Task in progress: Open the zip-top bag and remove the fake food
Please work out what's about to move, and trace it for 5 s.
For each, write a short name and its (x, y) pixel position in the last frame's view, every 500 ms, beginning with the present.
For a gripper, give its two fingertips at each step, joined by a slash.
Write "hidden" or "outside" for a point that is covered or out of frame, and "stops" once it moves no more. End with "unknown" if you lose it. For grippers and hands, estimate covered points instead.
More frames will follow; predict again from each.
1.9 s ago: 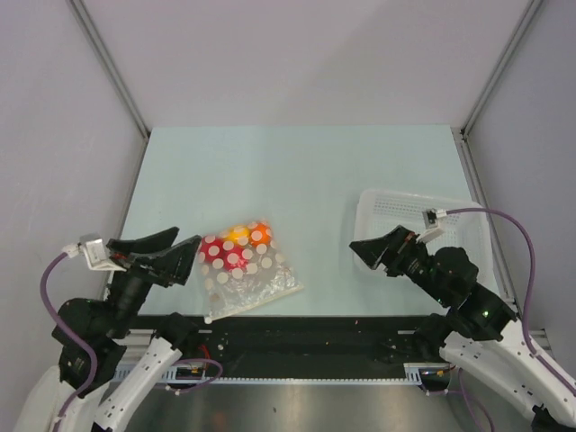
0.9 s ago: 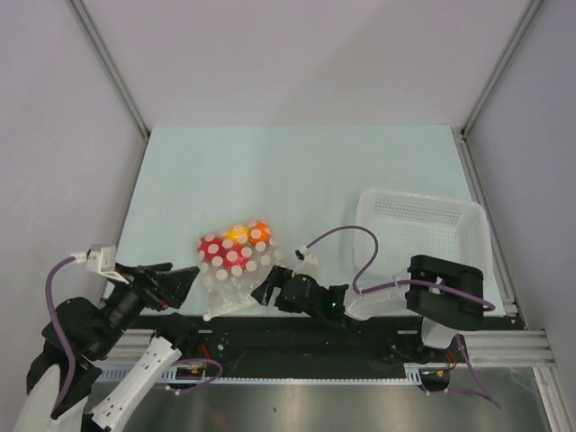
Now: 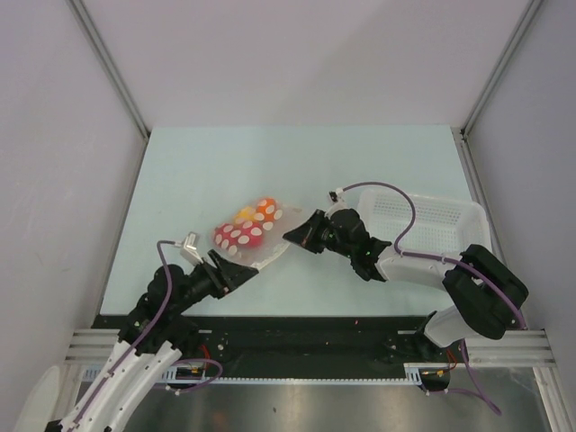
red fake fruit: (226, 237) (226, 238) (226, 239) (229, 242) (229, 244) stops
robot's left gripper: (248, 275)/(256, 269) (231, 271)/(242, 261) (238, 273)/(241, 268) (247, 269)/(247, 269) (249, 267)/(249, 267) (249, 268)/(249, 268) (249, 268)/(249, 268) (250, 269)/(250, 269) (254, 272)/(254, 272) (251, 279)/(258, 270) (254, 271)/(255, 269)
robot's right gripper: (284, 236)/(284, 236) (281, 239)/(281, 239) (280, 238)/(280, 238) (265, 264)/(275, 270) (252, 288)/(257, 292) (243, 289)/(250, 294) (246, 284)/(250, 288) (246, 283)/(246, 283) (262, 279)/(262, 279) (262, 275)/(262, 275) (254, 280)/(254, 280)

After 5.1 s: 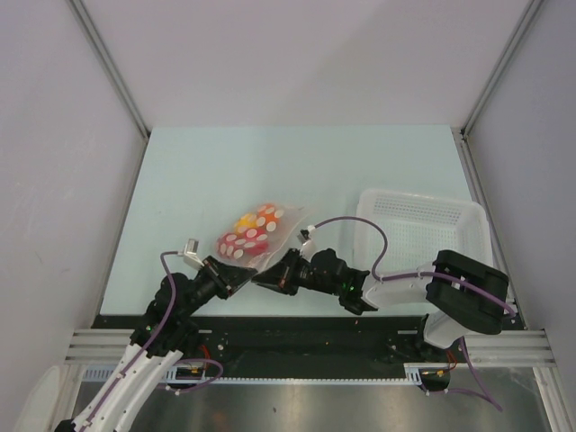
robot's left gripper: (254, 271)/(255, 269) (254, 269)/(254, 269) (255, 268)/(255, 268) (256, 269)/(256, 269) (252, 272)/(252, 272) (249, 274)/(249, 274) (251, 272)/(251, 272) (252, 272)/(252, 272) (252, 273)/(252, 273) (252, 274)/(252, 274) (234, 278)/(241, 273)
robot's right gripper: (253, 280)/(253, 280) (252, 279)/(254, 282) (254, 278)/(254, 278) (262, 268)/(262, 268) (296, 239)/(296, 239) (318, 221)/(318, 221) (315, 227)/(328, 234) (300, 255)/(305, 257) (294, 252)/(298, 253) (289, 247)/(293, 249) (282, 242)/(282, 242)

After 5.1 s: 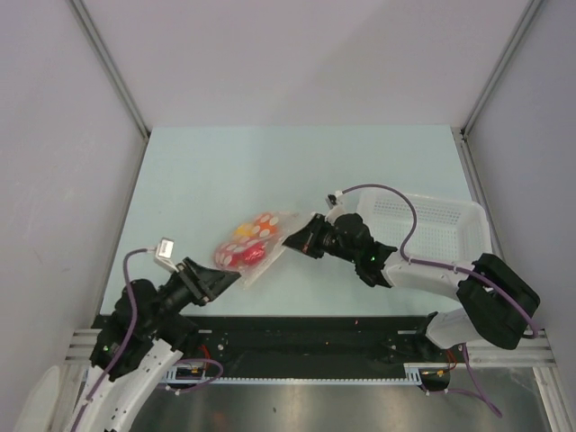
clear polka-dot zip-top bag: (258, 244) (257, 246) (257, 246) (259, 246) (260, 247) (264, 248) (268, 249) (269, 253) (269, 255) (287, 255) (293, 255)
red fake apple: (253, 252) (254, 253) (255, 254) (258, 253) (262, 255) (268, 256) (274, 257) (279, 258) (278, 257) (288, 255) (292, 257)
red fake fruit: (228, 257) (229, 258) (233, 260) (230, 259) (231, 261) (238, 263) (244, 264) (246, 266) (245, 268) (266, 271) (278, 273)
robot's left gripper: (232, 275)/(239, 272) (248, 243)/(264, 248) (260, 239)/(279, 251) (252, 225)/(252, 225) (264, 224)/(264, 224) (276, 228)/(276, 228) (283, 233)/(283, 233) (294, 240)/(294, 240) (298, 243)/(298, 243) (278, 240)/(278, 240) (283, 243)/(283, 243)
robot's right gripper: (282, 241)/(282, 241) (280, 242)/(280, 242) (281, 243)/(281, 243) (301, 256)/(301, 256) (307, 265)/(310, 265) (293, 253)/(301, 252) (274, 244)/(285, 243) (270, 257)/(288, 255) (263, 258)/(280, 255) (280, 256)/(297, 254) (285, 252)/(304, 251)

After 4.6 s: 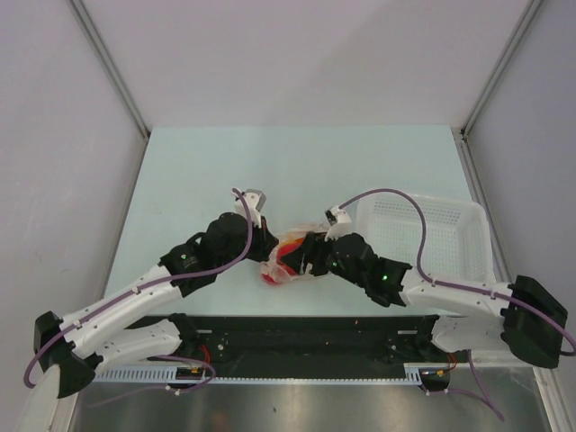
clear polka-dot zip-top bag: (292, 255) (293, 255) (294, 255) (294, 255) (291, 252) (288, 253) (286, 257) (288, 258) (289, 261) (286, 263) (283, 265)
red fake apple: (291, 257) (292, 256) (295, 251) (299, 237) (346, 234) (392, 241) (388, 244) (383, 232) (381, 220) stops
red fake fruit: (274, 273) (279, 273) (283, 275) (283, 282) (277, 285) (266, 285) (257, 281) (259, 281) (263, 284) (267, 287) (271, 290)
yellow fake lemon: (288, 243) hidden hidden (287, 257) (283, 257) (278, 258) (274, 258) (277, 259) stops
robot's left gripper: (277, 240)/(277, 240) (282, 238)/(282, 238) (284, 235)/(284, 235) (287, 246)/(287, 246) (276, 242)/(276, 242) (275, 228)/(275, 228) (285, 236)/(285, 236) (287, 239)/(287, 239) (286, 239)/(286, 239) (284, 236)/(284, 236) (270, 238)/(270, 238)
robot's right gripper: (284, 257)/(301, 255) (279, 250)/(300, 249) (286, 241)/(308, 245) (292, 220)/(312, 230) (371, 206)/(392, 214) (383, 236)/(402, 245) (379, 234)/(407, 244) (312, 231)/(323, 231) (293, 242)/(295, 242) (285, 241)/(287, 242) (273, 248)/(280, 250)

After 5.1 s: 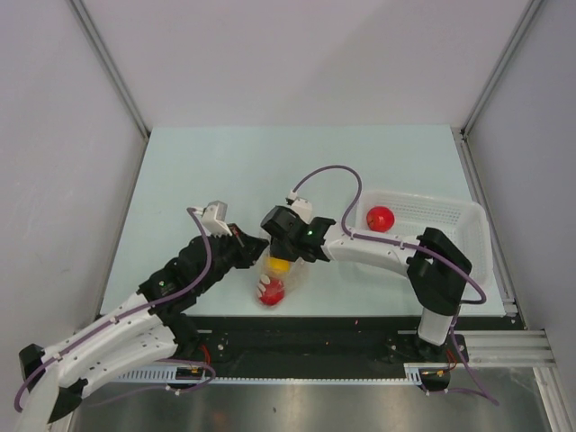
red fake apple: (380, 219) (380, 219) (380, 219) (380, 219) (380, 219) (380, 219) (379, 220) (380, 221) (385, 231) hidden (398, 239)
yellow fake lemon: (279, 262) (278, 262) (276, 261) (278, 259) (285, 253) (304, 246) (357, 256) (390, 263) (386, 261) hidden hidden
robot's right gripper: (271, 251)/(280, 253) (261, 256)/(282, 259) (259, 261)/(281, 262) (263, 254)/(285, 253) (271, 241)/(295, 241) (278, 221)/(301, 224) (374, 213)/(394, 224) (381, 250)/(401, 261) (375, 242)/(401, 253) (313, 224)/(333, 225) (280, 239)/(283, 239)

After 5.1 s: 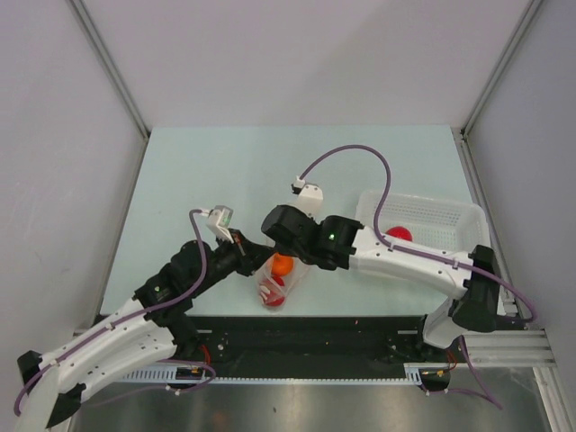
clear polka-dot zip-top bag: (284, 257) (284, 258) (279, 261) (276, 262) (276, 260) (278, 255) (278, 253) (285, 245) (290, 242) (287, 240) (291, 244)
red fake apple: (398, 239) (386, 232) (384, 231) (389, 233) stops
red fake fruit: (272, 292) (272, 292) (270, 293) (269, 292) (270, 290) (274, 285) (274, 282) (281, 262) (287, 257) (290, 254) (290, 262)
fake orange: (281, 264) (280, 264) (277, 263) (275, 260) (274, 256) (274, 251) (274, 248) (273, 241) (280, 245) (279, 236) (283, 244)
robot's left gripper: (274, 248)/(274, 248) (270, 250)/(270, 250) (267, 249)/(267, 249) (263, 254)/(263, 254) (260, 256)/(260, 256) (262, 256)/(262, 256) (262, 256)/(262, 256) (257, 249)/(257, 249) (273, 250)/(273, 250) (277, 255)/(277, 255) (269, 247)/(269, 247)
robot's right gripper: (278, 240)/(281, 240) (282, 246)/(284, 246) (270, 257)/(281, 258) (256, 252)/(278, 253) (266, 258)/(287, 257) (264, 250)/(289, 248) (262, 249)/(282, 246) (266, 246)/(287, 243) (280, 245)/(301, 249) (281, 236)/(291, 240) (279, 251)/(279, 251)

